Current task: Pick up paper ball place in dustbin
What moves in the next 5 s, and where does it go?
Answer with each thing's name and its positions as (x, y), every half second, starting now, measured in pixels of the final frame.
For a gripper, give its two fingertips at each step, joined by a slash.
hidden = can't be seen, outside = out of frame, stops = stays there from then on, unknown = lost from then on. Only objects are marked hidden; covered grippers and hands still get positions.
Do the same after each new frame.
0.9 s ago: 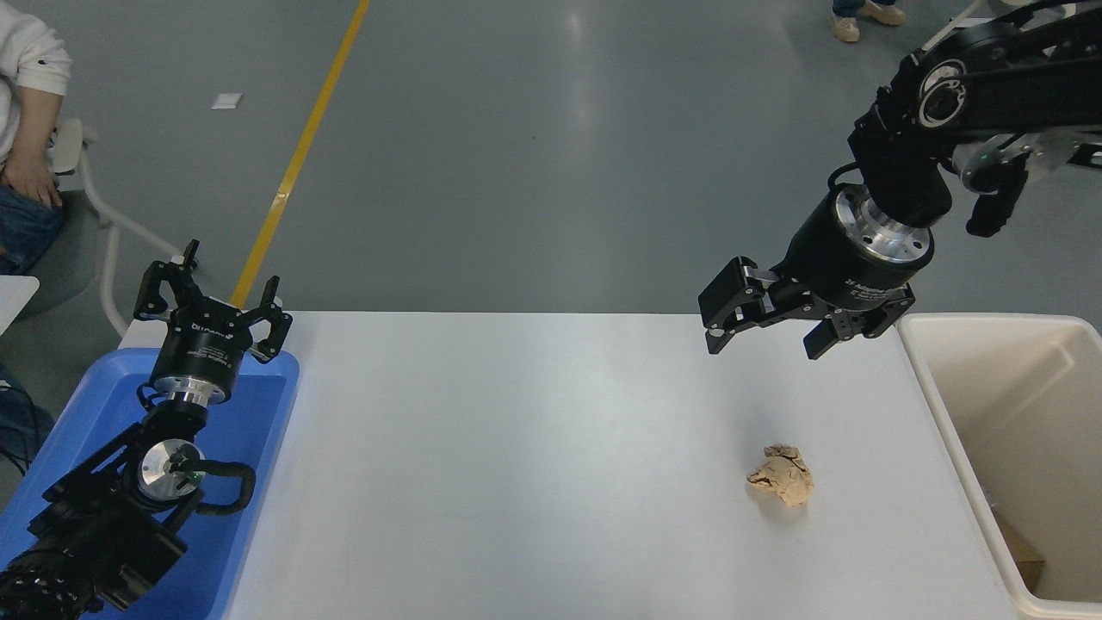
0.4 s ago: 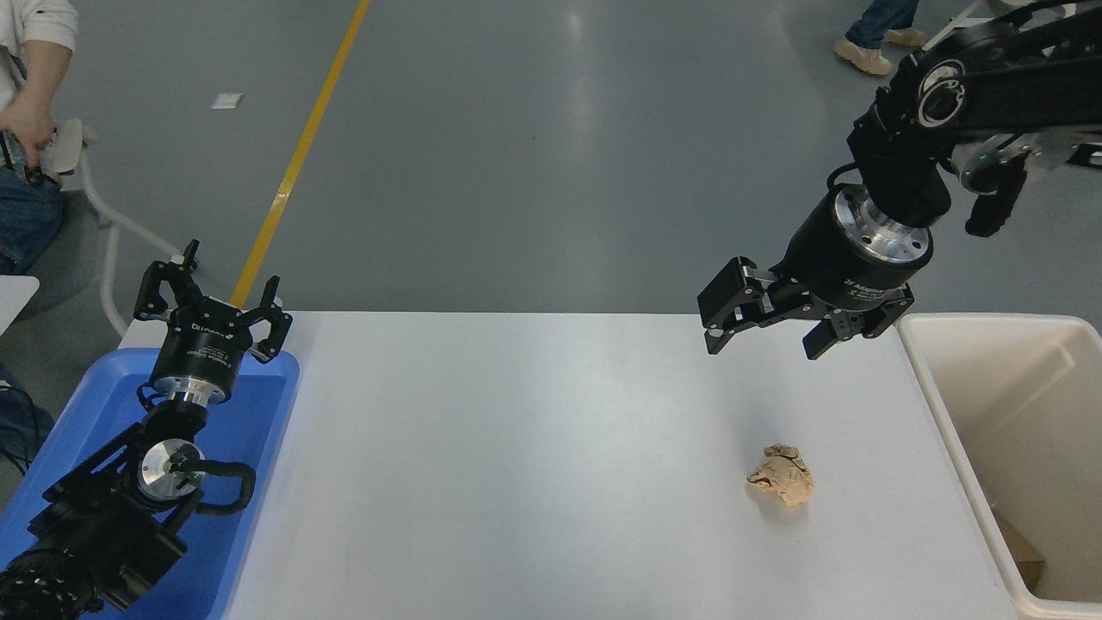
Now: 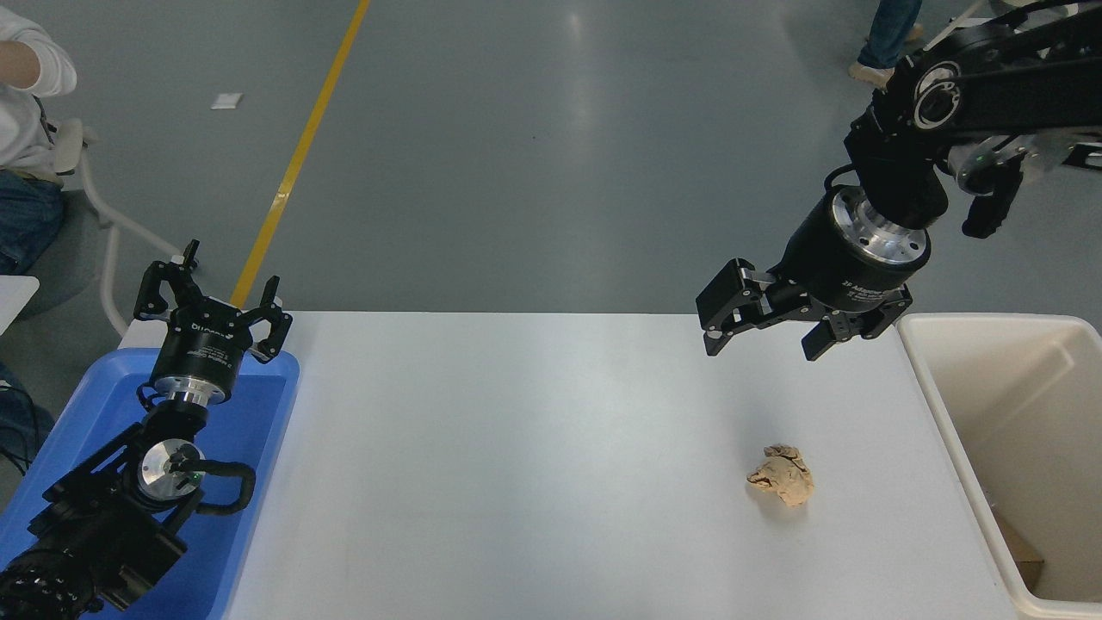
crumpled brown paper ball: (782, 477) (782, 477) (782, 477) (782, 477) (782, 477) (782, 477) (782, 477) (782, 477) (785, 479) (800, 421) (812, 302)
robot's right gripper: (717, 350)/(807, 355) (720, 354)/(810, 361) (724, 353)/(815, 360) (744, 358)/(836, 362) (763, 381)/(845, 385) (761, 428)/(836, 436) (768, 455)/(840, 467) (766, 464)/(830, 478) (790, 478)/(793, 479) (803, 433)/(803, 433) (817, 288)/(817, 288)

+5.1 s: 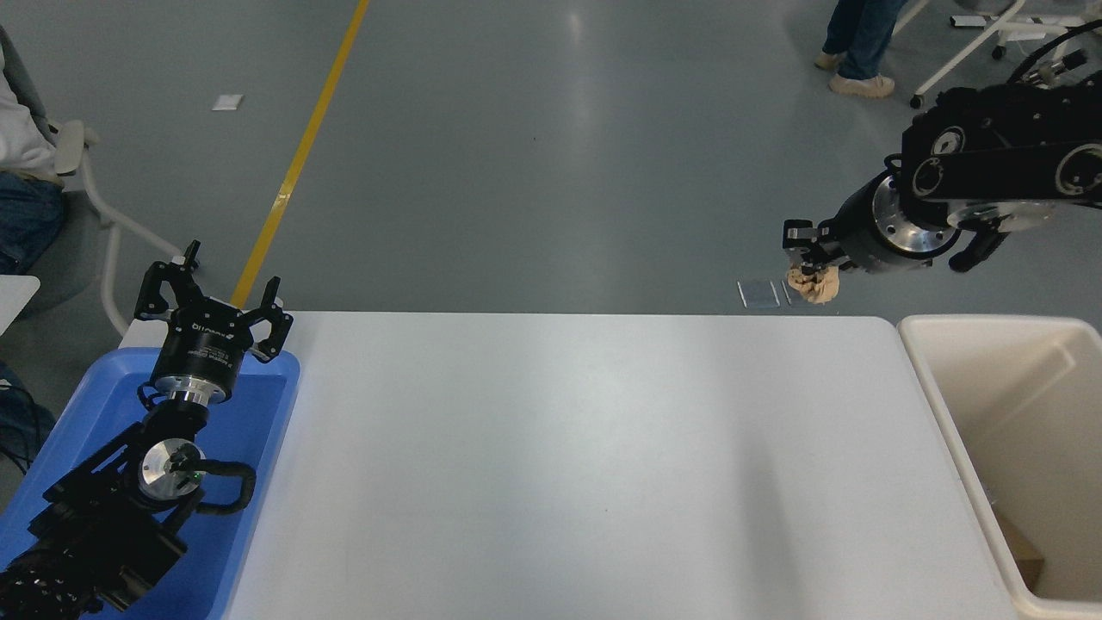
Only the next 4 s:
crumpled brown paper ball: (814, 276) (838, 187) (937, 164) (1053, 228) (1095, 377) hidden hidden hidden hidden
robot's right gripper: (821, 257)/(821, 257) (847, 180)/(847, 180) (948, 152)/(951, 154) (1097, 238)/(1100, 243) outside (1087, 424)/outside (1059, 374)/(1077, 446) (942, 178)/(979, 242) (693, 185)/(763, 220)

